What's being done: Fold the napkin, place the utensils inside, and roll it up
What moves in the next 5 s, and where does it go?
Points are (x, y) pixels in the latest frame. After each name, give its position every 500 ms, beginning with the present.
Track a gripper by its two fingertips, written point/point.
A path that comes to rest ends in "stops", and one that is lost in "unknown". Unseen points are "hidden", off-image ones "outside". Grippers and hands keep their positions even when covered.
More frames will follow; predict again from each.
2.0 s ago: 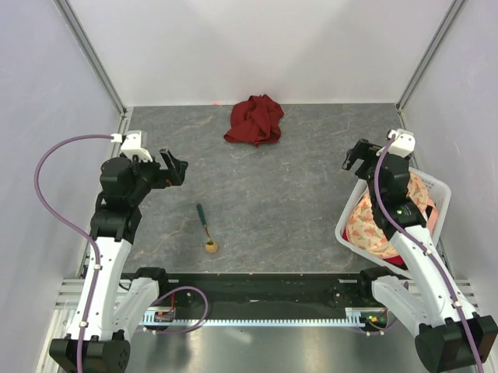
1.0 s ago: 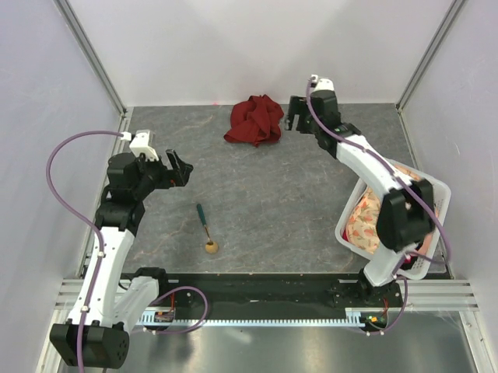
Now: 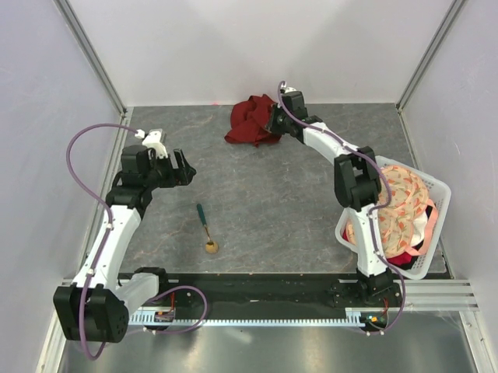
dark red napkin: (255, 121) (283, 158) (289, 173) (289, 174) (289, 174) (289, 174) (264, 172) (245, 171) (245, 171) (245, 171) (248, 160)
robot's left gripper: (174, 172)/(195, 171) (227, 163)/(246, 164) (269, 172)/(287, 175) (239, 201)/(255, 203) (239, 202)/(251, 203) (248, 198)/(248, 198) (199, 152)/(199, 152) (193, 163)/(193, 163) stops
robot's right gripper: (267, 127)/(267, 127) (315, 132)/(315, 132) (320, 181)/(320, 181) (316, 184)/(316, 184) (314, 186)/(314, 186) (312, 188)/(312, 188) (286, 186)/(286, 186) (281, 205)/(298, 203) (292, 223)/(304, 222) (291, 217)/(298, 216) (299, 203)/(299, 203)

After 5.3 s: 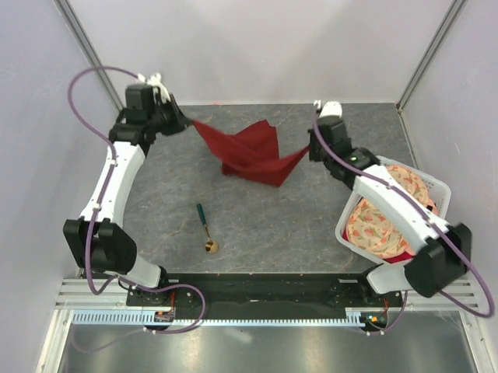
dark red napkin: (250, 153) (244, 132) (254, 157) (257, 145) (254, 133) (252, 132) (249, 148) (245, 164) stops
robot's left gripper: (191, 122)/(191, 122) (149, 65)/(149, 65) (159, 65)/(159, 65) (177, 78)/(177, 78) (140, 70)/(140, 70) (153, 60)/(153, 60) (175, 108)/(191, 98) (175, 99)/(193, 91) (186, 133)/(208, 129) (181, 145)/(204, 142) (155, 182)/(176, 174)
robot's right gripper: (315, 146)/(315, 146) (374, 102)/(374, 102) (371, 92)/(371, 92) (345, 88)/(345, 88) (382, 80)/(382, 80) (363, 64)/(363, 64) (303, 90)/(322, 84) (301, 124)/(322, 121) (294, 193)/(308, 192) (308, 210)/(316, 210) (271, 196)/(279, 195)

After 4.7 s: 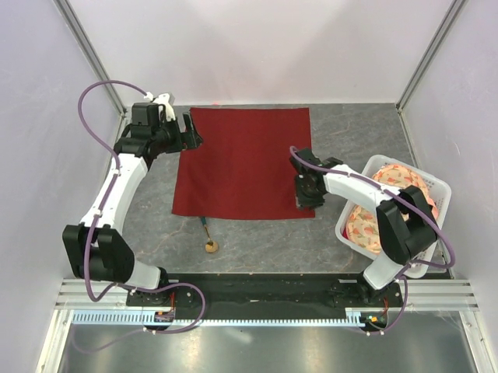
dark red napkin: (245, 164) (245, 164) (245, 164) (245, 164) (245, 164) (248, 162) (255, 159) stops
robot's left gripper: (178, 144)/(201, 140) (154, 201)/(172, 192) (162, 215)/(173, 208) (167, 218)/(176, 212) (172, 213)/(174, 211) (179, 194)/(179, 194) (233, 144)/(233, 144) (249, 139)/(268, 133) (201, 126)/(222, 119) (190, 145)/(213, 139) (187, 148)/(210, 143)
robot's right gripper: (300, 208)/(308, 208) (272, 192)/(281, 190) (278, 183)/(288, 181) (283, 182)/(294, 180) (283, 180)/(293, 179) (292, 176)/(303, 174) (305, 173)/(315, 173) (291, 169)/(304, 168) (262, 139)/(270, 137) (261, 145)/(268, 143) (263, 146)/(268, 144)

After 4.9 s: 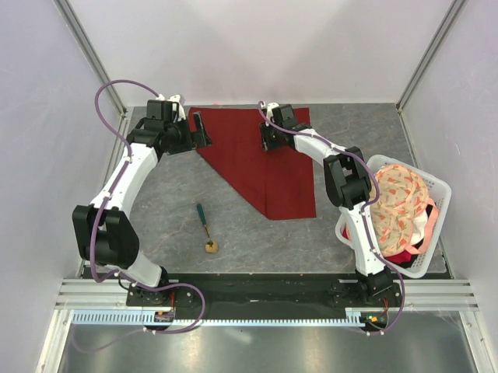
dark red napkin: (258, 158) (258, 158) (255, 159) (252, 167) (246, 181) (247, 183) (252, 180) (256, 178) stops
robot's right gripper: (263, 146)/(268, 145) (263, 146)/(267, 145) (261, 147)/(261, 147) (257, 155)/(257, 155) (250, 169)/(250, 169) (253, 164)/(253, 164) (273, 142)/(273, 142) (290, 139)/(290, 139) (297, 137)/(297, 137) (302, 136)/(302, 136) (301, 137)/(304, 136)

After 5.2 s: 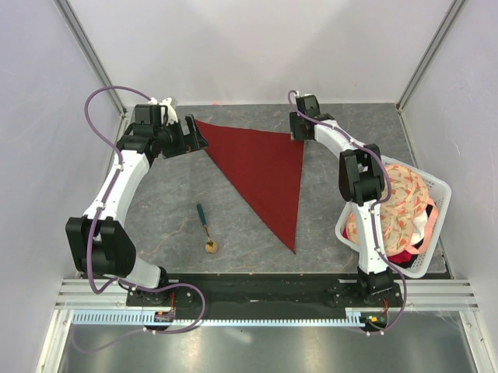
gold spoon with green handle: (207, 228) (207, 228) (207, 228) (208, 228) (214, 223) (228, 216) (247, 194) (247, 182) (247, 176) stops
robot's left gripper: (186, 150)/(207, 145) (171, 165)/(192, 156) (161, 170)/(183, 160) stops
robot's right gripper: (296, 136)/(309, 135) (266, 147)/(280, 144) (206, 220)/(217, 214) (199, 218)/(207, 213) (209, 213)/(210, 212) (223, 211)/(223, 211) (239, 185)/(239, 185) (243, 169)/(243, 169) (240, 165)/(240, 165) (238, 166)/(239, 165) (239, 168)/(250, 162)

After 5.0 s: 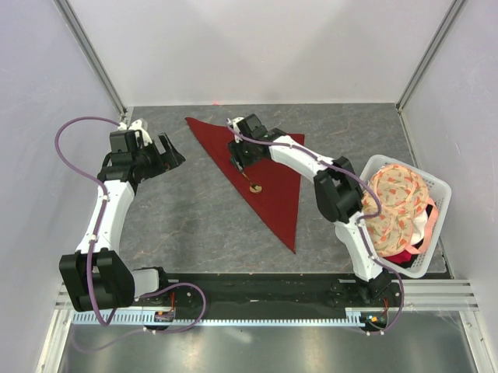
robot's left gripper: (162, 168)/(183, 159) (168, 169)/(188, 161) (171, 169)/(191, 161) stops
robot's right gripper: (238, 167)/(248, 161) (272, 216)/(282, 211) (278, 238)/(286, 235) (284, 243)/(291, 240) (287, 247)/(292, 245) (287, 247)/(293, 245) (286, 247)/(296, 245) (292, 252)/(297, 251) (295, 251)/(295, 251) (291, 247)/(291, 247) (268, 213)/(268, 213)

